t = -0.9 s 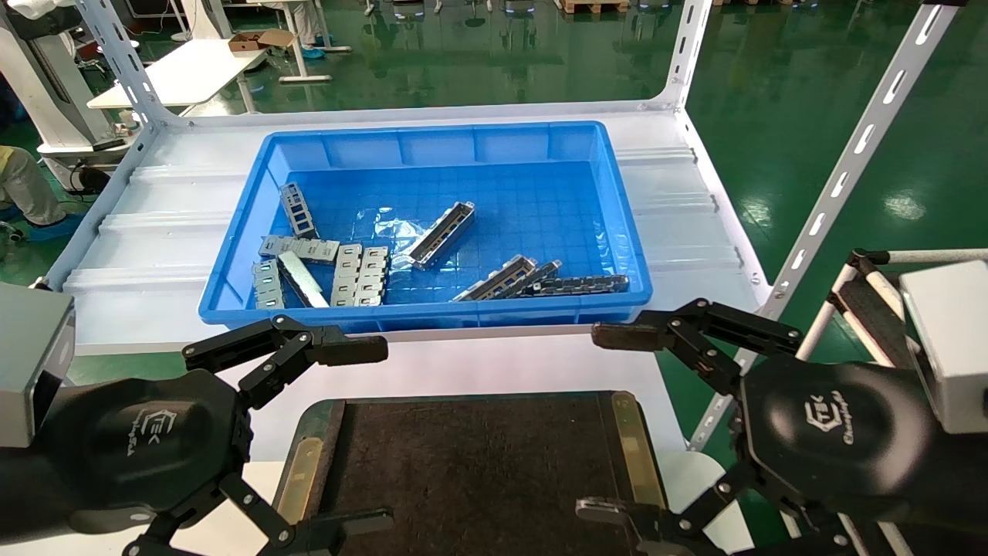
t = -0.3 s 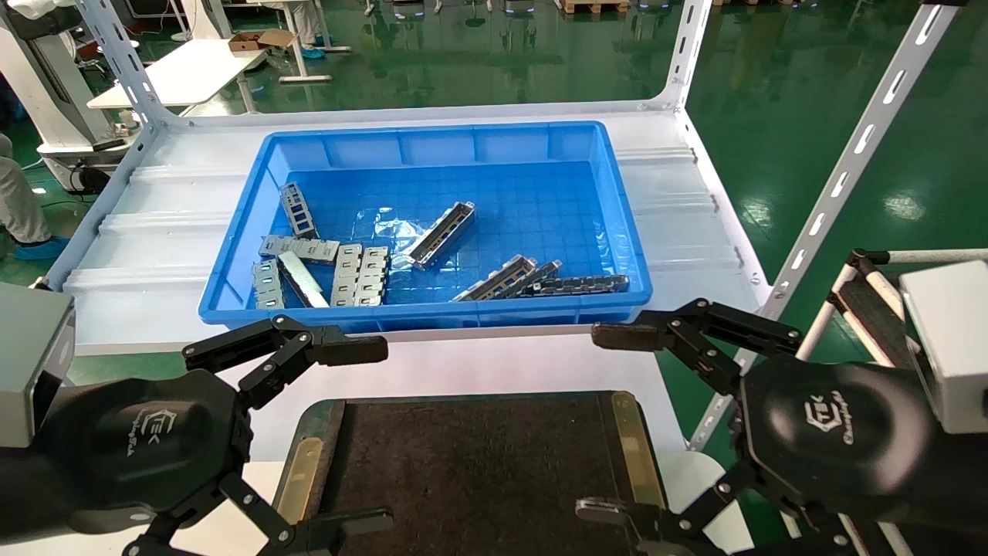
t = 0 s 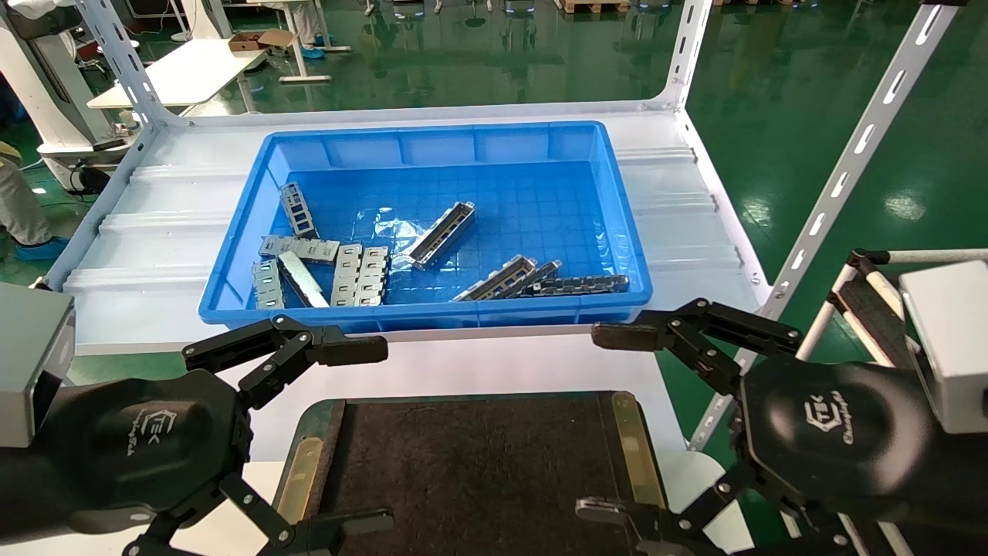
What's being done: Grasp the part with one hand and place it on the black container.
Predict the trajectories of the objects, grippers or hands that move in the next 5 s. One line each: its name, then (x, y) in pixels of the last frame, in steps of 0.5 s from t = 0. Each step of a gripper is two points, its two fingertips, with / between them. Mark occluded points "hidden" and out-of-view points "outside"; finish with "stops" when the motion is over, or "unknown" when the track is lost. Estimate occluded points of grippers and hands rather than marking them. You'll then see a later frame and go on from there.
silver metal bracket: (442, 233) (442, 233) (442, 233) (442, 233) (442, 233) (442, 233) (442, 233) (440, 231) (437, 218) (461, 185) (498, 228)
robot's left gripper: (329, 500)/(337, 357) (329, 494)/(337, 352) (366, 440)/(360, 325) (429, 314)/(401, 246) (451, 244)/(413, 202) (450, 239)/(411, 203) (442, 241)/(403, 209) (430, 247)/(400, 224) (423, 233)/(409, 222) (438, 198)/(427, 189) (460, 226)/(452, 213)
robot's right gripper: (599, 486)/(606, 352) (599, 486)/(606, 352) (599, 486)/(606, 352) (599, 486)/(606, 352) (599, 486)/(606, 352) (599, 486)/(606, 352) (596, 481)/(604, 354) (585, 460)/(592, 367) (576, 428)/(580, 392) (576, 413)/(576, 405) (576, 413)/(576, 406)

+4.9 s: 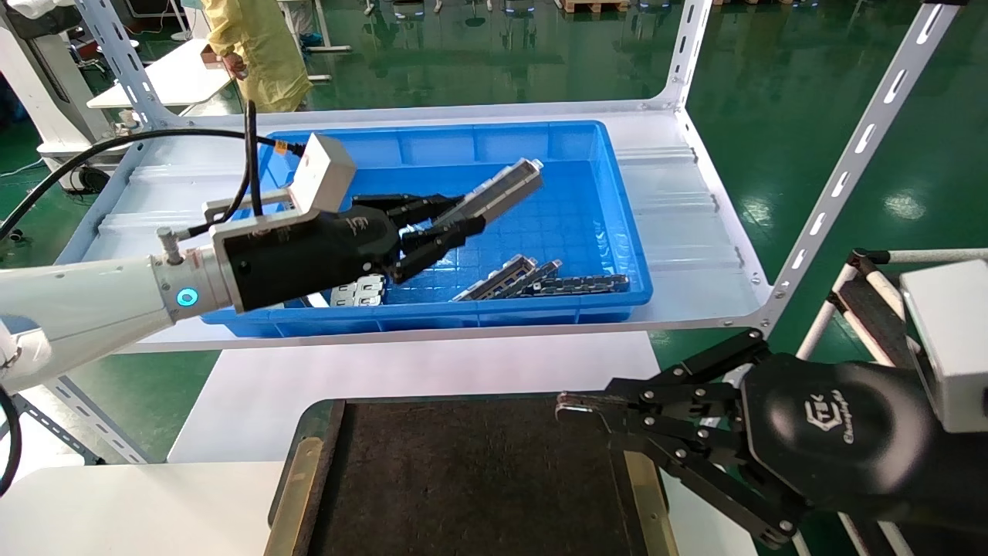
silver metal bracket: (488, 198) (537, 347) (531, 401) (526, 454) (517, 464) (506, 448) (500, 446) (499, 450) (503, 453) stops
robot's left gripper: (455, 212)/(446, 200) (489, 338)/(484, 321) (522, 495)/(515, 478) (508, 507)/(498, 497) (512, 488)/(500, 483) (503, 467)/(491, 466) (497, 464)/(485, 464) (495, 469)/(483, 469) (501, 472)/(488, 473) (508, 470)/(487, 471) (518, 460)/(480, 452)
robot's right gripper: (576, 413)/(576, 406) (576, 413)/(576, 406) (576, 413)/(576, 406) (576, 413)/(576, 406) (576, 413)/(576, 406) (576, 413)/(576, 406) (576, 413)/(576, 406) (576, 413)/(576, 406) (576, 413)/(576, 406) (576, 425)/(579, 395) (583, 456)/(590, 371)

